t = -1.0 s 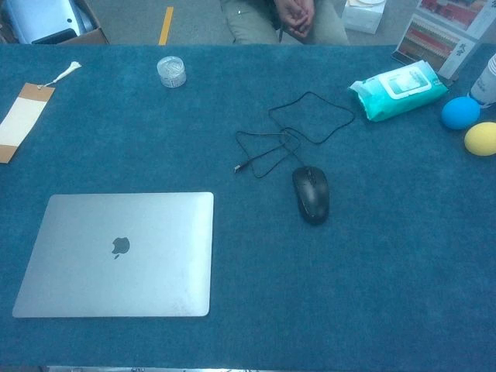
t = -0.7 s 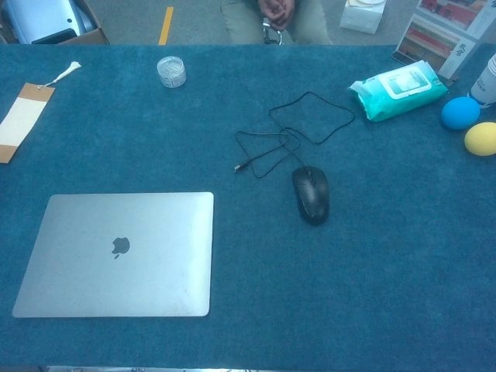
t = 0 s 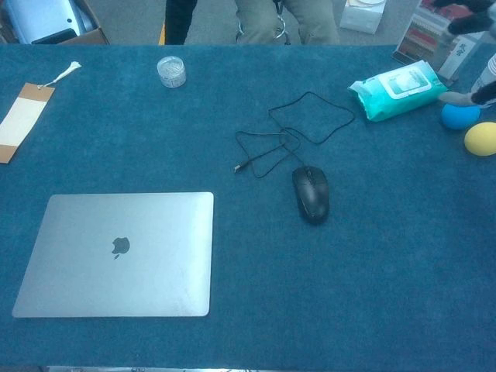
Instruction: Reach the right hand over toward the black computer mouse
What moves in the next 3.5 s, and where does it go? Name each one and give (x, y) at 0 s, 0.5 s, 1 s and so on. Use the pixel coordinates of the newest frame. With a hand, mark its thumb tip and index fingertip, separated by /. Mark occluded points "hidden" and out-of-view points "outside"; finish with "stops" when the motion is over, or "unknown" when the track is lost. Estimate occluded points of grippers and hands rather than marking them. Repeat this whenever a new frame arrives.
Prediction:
five-fingered robot hand: (439, 97)/(434, 68) (312, 115)/(301, 90) (267, 160)/(257, 143) (250, 174)/(244, 160) (240, 174)/(233, 158) (238, 168)/(235, 161) (238, 168)/(237, 163) (234, 148)/(234, 142)
human hand on the left: outside outside (170, 3)/(167, 10) outside outside (257, 1)/(262, 8) outside outside
human hand on the right: outside (335, 4)/(339, 9) outside outside outside (279, 2)/(272, 13) (274, 1)/(265, 10) (272, 1)/(262, 10)

